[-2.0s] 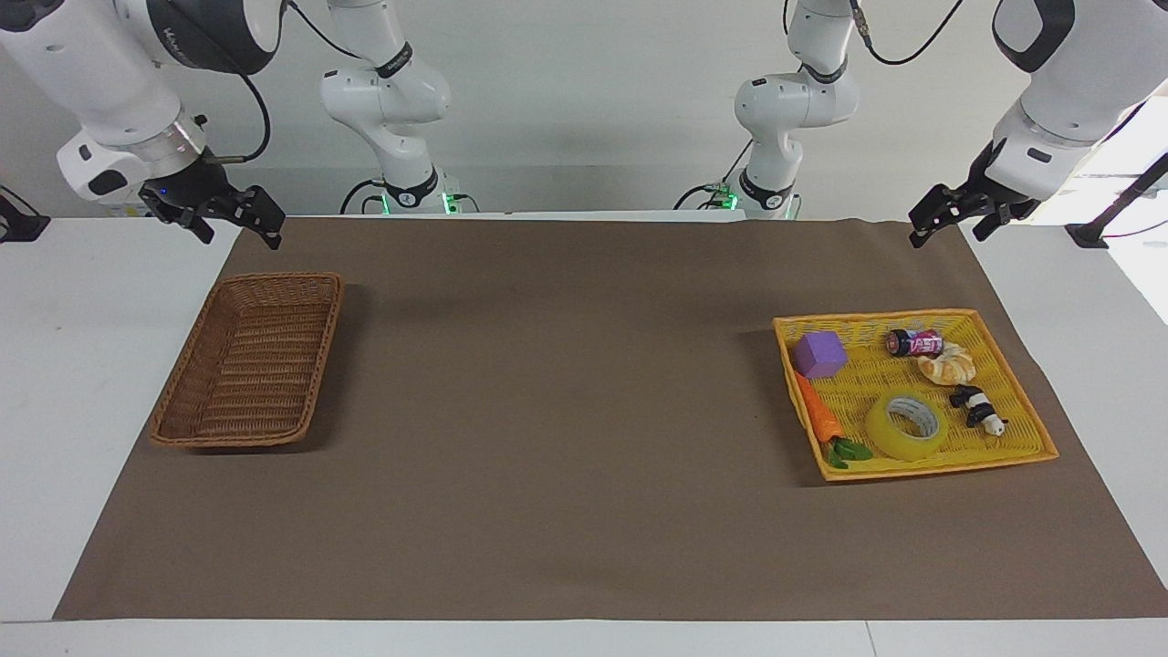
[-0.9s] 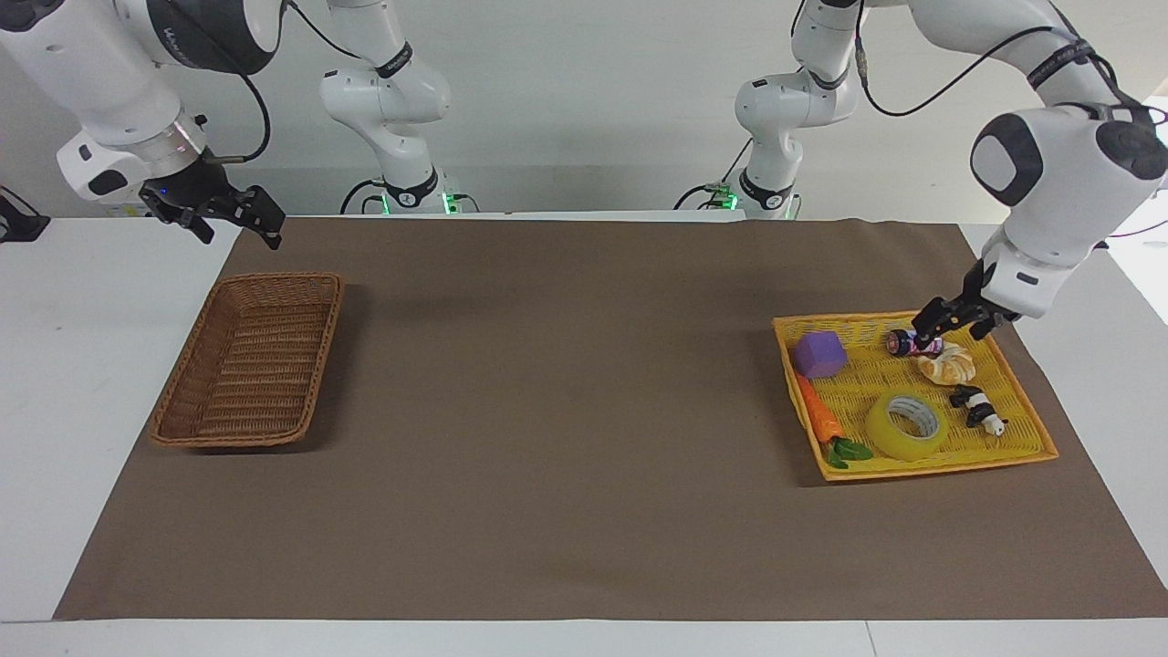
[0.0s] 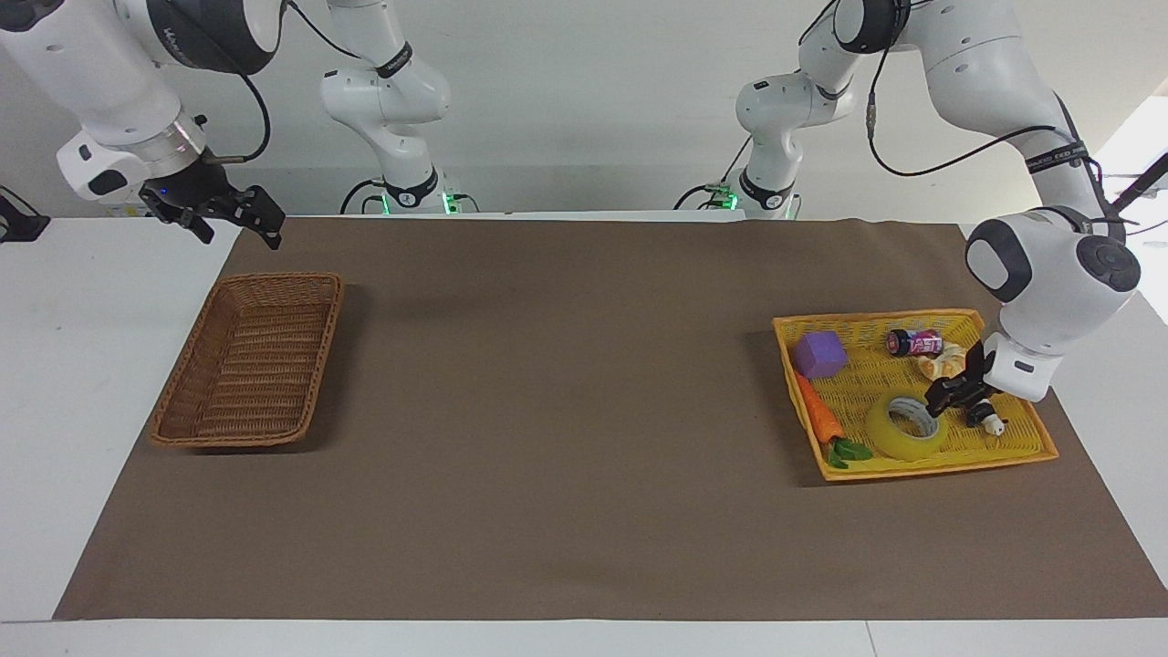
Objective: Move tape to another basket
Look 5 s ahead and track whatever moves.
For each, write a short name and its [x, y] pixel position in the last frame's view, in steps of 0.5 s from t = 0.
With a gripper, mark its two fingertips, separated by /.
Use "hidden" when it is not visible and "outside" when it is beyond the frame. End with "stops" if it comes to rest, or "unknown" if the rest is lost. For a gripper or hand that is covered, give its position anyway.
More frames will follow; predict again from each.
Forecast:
yellow tape roll: [905, 425] [905, 425] [903, 423] [914, 420] [821, 378] [698, 355] [668, 349] [658, 344] [653, 339] [650, 338] [642, 335]
robot's left gripper: [934, 413]/[967, 405] [912, 424]/[943, 417] [920, 424]/[931, 422] [929, 420]/[940, 418] [831, 380]/[841, 378] [680, 351]/[690, 349] [682, 352]/[692, 350] [670, 345]/[680, 343] [668, 344]/[678, 342] [667, 344]/[678, 342] [655, 338]/[666, 336]
robot's right gripper: [211, 238]/[274, 244] [211, 238]/[274, 244] [211, 238]/[274, 244] [211, 238]/[274, 244] [211, 238]/[274, 244] [211, 238]/[274, 244] [268, 262]/[323, 249] [409, 330]/[435, 308] [549, 343]/[576, 325] [582, 338]/[611, 322] [596, 339]/[626, 322]

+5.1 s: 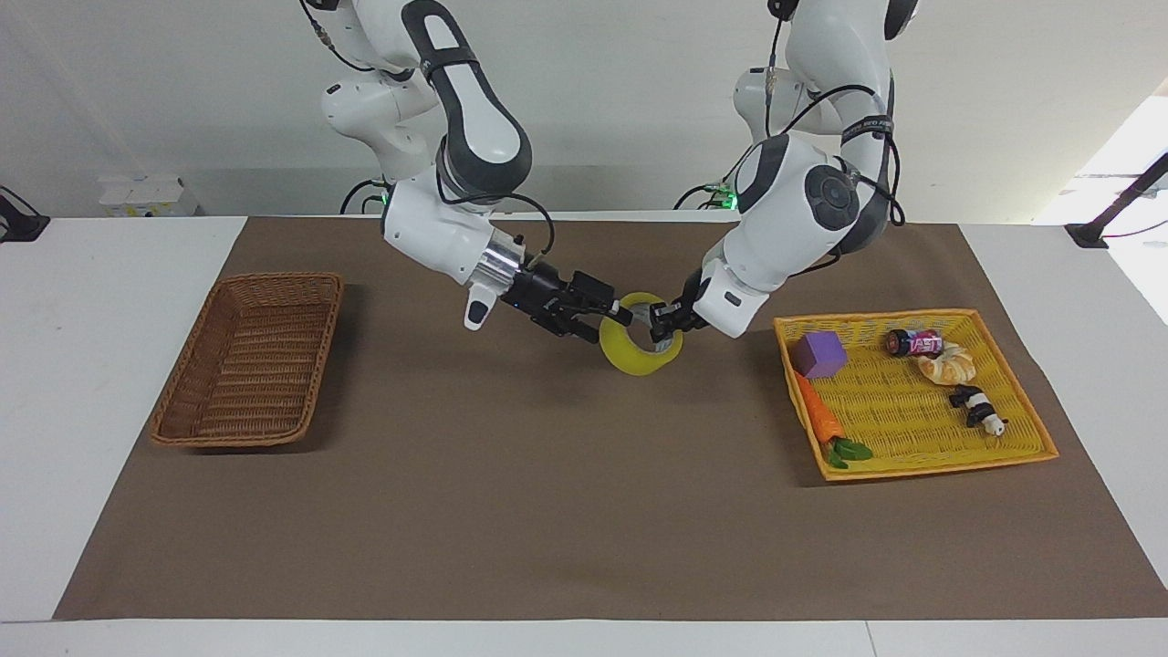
yellow tape roll: [641, 334] [641, 334] [641, 334] [639, 336] [587, 349] [411, 352] [278, 333] [266, 344] [274, 352] stops
robot's left gripper: [655, 338]/[666, 336] [655, 338]/[666, 337] [655, 338]/[665, 336] [653, 337]/[675, 335] [739, 330]/[790, 323] [897, 345]/[952, 337] [929, 345]/[981, 334] [945, 294]/[1000, 284] [949, 272]/[1006, 262] [941, 277]/[998, 268] [941, 278]/[997, 268]
robot's right gripper: [598, 338]/[628, 321] [601, 338]/[629, 322] [611, 337]/[629, 327] [611, 339]/[628, 329] [589, 350]/[608, 340] [387, 365]/[399, 352] [223, 323]/[233, 310] [247, 353]/[257, 341] [246, 355]/[258, 343] [253, 353]/[265, 341] [222, 361]/[251, 342]

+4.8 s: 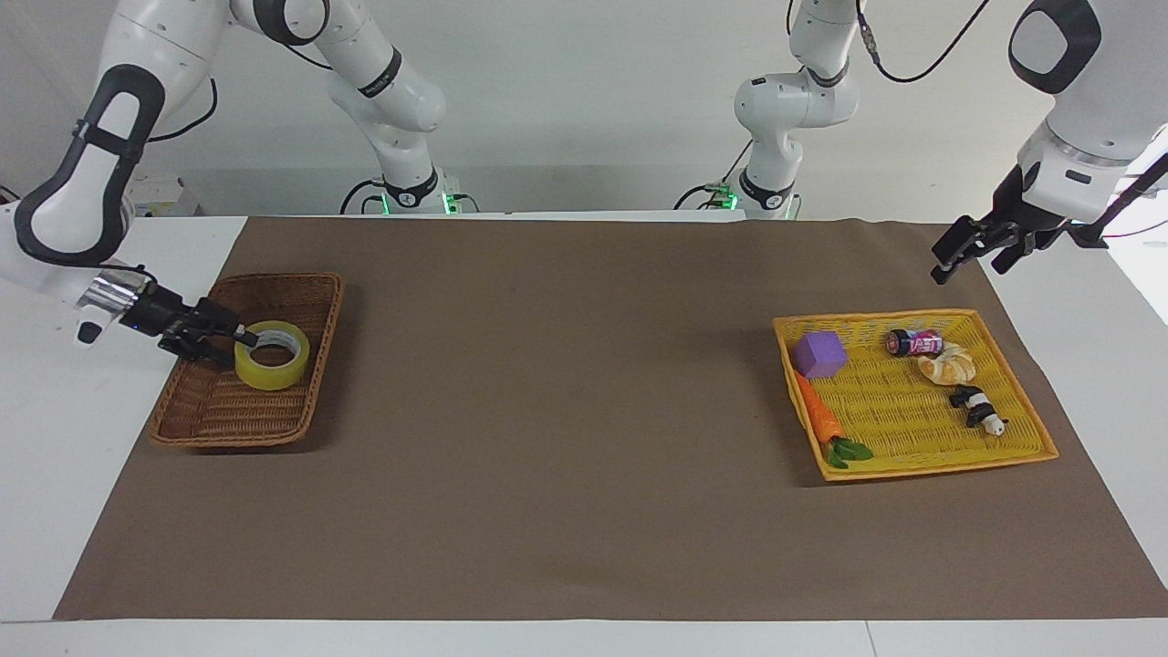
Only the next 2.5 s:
robot's left gripper: [942, 278]/[998, 268] [931, 270]/[987, 260] [932, 259]/[989, 248] stops
robot's right gripper: [238, 361]/[257, 344] [186, 361]/[237, 339] [199, 273]/[260, 267] [168, 228]/[235, 224] [190, 234]/[255, 235] unknown

